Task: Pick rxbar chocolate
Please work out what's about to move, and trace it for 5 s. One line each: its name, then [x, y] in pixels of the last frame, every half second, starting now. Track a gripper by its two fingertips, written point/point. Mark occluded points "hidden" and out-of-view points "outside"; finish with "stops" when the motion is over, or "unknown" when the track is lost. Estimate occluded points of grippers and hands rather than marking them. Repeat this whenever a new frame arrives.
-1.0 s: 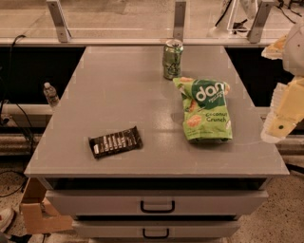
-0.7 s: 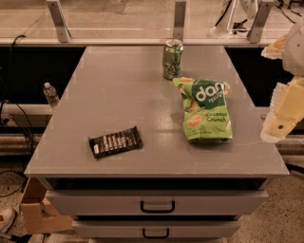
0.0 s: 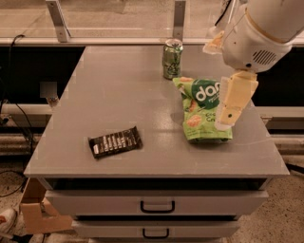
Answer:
dark chocolate RXBAR: [115, 143] [115, 143] [115, 143] [115, 143] [115, 143] [115, 143] [115, 143] [116, 144] [116, 146] [116, 134] [124, 118]
robot gripper: [204, 50]/[221, 128] [187, 51]/[207, 126] [163, 62]/[187, 133] [136, 79]/[164, 143] [109, 95]/[142, 154] [105, 102]/[135, 161] [105, 109]/[131, 164] [106, 119]/[126, 163] [110, 134]/[119, 156] [109, 123]/[117, 142] [115, 114]/[120, 122]

